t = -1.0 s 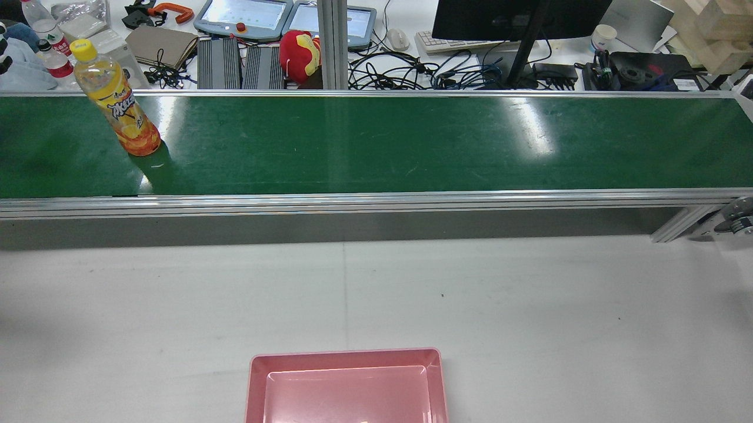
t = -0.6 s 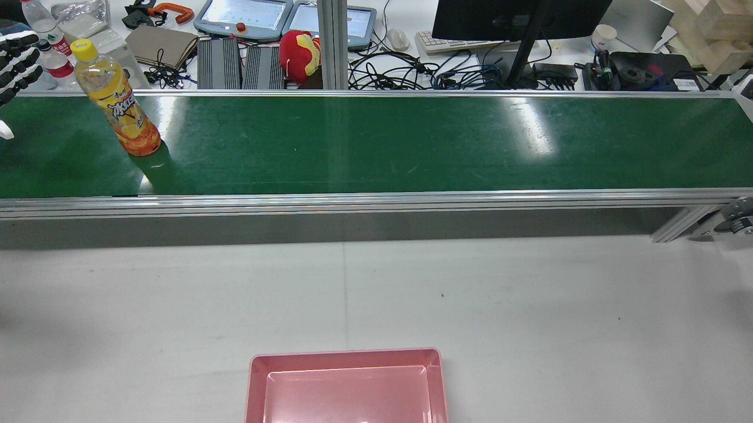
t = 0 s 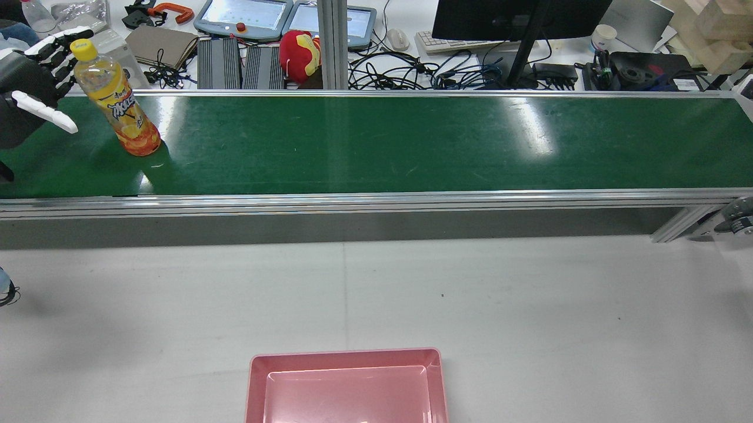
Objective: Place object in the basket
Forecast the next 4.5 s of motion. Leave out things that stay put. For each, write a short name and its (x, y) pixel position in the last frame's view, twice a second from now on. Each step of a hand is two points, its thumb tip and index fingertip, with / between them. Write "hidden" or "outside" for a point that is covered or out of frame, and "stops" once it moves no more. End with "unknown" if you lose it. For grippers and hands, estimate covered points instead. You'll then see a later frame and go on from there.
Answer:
yellow-capped iced tea bottle: (118, 101) (118, 101) (119, 101) (128, 102) (164, 143) (254, 267) (303, 366) (310, 409) (315, 419) (315, 419)
five-fingered robot hand: (75, 130)/(91, 32) (104, 147)/(123, 49) (125, 135)/(145, 47) (132, 122)/(150, 80) (162, 159)/(179, 149) (239, 296)/(257, 292) (278, 395)/(303, 395) (280, 422)/(321, 422) (282, 422)/(353, 404) (280, 422)/(383, 356)

